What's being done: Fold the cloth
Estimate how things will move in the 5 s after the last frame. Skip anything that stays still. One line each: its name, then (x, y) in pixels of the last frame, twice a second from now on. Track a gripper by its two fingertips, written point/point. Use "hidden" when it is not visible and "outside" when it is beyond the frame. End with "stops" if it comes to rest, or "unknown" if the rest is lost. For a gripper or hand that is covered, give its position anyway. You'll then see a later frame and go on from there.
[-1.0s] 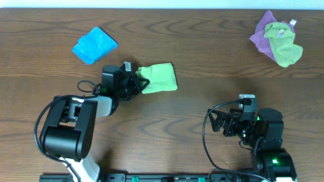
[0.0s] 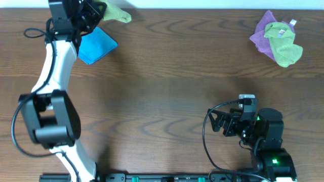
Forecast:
folded green cloth: (112, 11) (100, 15) (100, 20) (103, 28) (101, 36) (97, 40) stops
robot's left gripper: (104, 6)/(104, 6) (95, 14)/(95, 13) (94, 15)/(94, 15) (98, 30)/(98, 29) (91, 43)/(91, 43) (84, 50)/(90, 45) (71, 55)/(85, 43) (61, 50)/(79, 39) (81, 53)/(105, 49) (85, 56)/(110, 54) (81, 71)/(108, 70)

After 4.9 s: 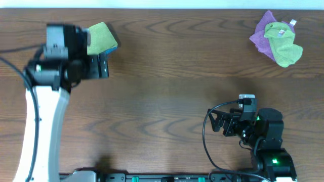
robot's left gripper: (79, 66)/(106, 64) (82, 95)/(109, 96) (87, 116)/(112, 117) (83, 123)/(108, 122) stops
robot's right gripper: (209, 111)/(229, 110) (209, 111)/(229, 110) (209, 111)/(229, 110) (209, 111)/(229, 110) (209, 111)/(229, 110) (209, 111)/(229, 110) (213, 113)/(235, 113) (216, 122)/(240, 119) (226, 122)/(251, 122) stops

